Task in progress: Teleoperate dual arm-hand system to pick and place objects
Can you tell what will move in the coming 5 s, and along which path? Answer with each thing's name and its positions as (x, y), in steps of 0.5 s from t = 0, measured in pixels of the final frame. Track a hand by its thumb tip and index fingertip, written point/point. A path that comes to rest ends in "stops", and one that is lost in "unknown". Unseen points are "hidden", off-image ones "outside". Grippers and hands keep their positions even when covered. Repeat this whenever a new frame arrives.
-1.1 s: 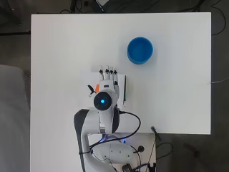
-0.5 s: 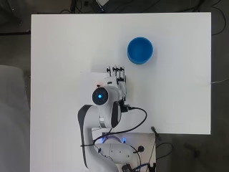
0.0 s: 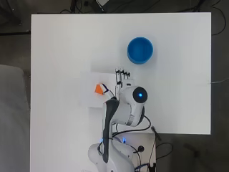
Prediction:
orange cube: (99, 89) (100, 90) (101, 91) (102, 92) (103, 92) (104, 92) (111, 81) (127, 59) (142, 47) (144, 43) hidden
five-fingered robot hand: (101, 84)/(117, 68) (101, 83)/(111, 70) (100, 82)/(106, 73) (99, 81)/(100, 75) (87, 86)/(101, 68) (91, 92)/(101, 79) (104, 79)/(109, 72) (120, 56)/(127, 49) (135, 45)/(142, 38) (138, 40)/(144, 29) (140, 37)/(144, 18)

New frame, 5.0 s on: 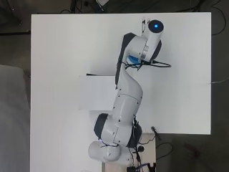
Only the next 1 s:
five-fingered robot hand: (140, 37)/(144, 18) (118, 61)/(126, 42) (96, 85)/(109, 66)

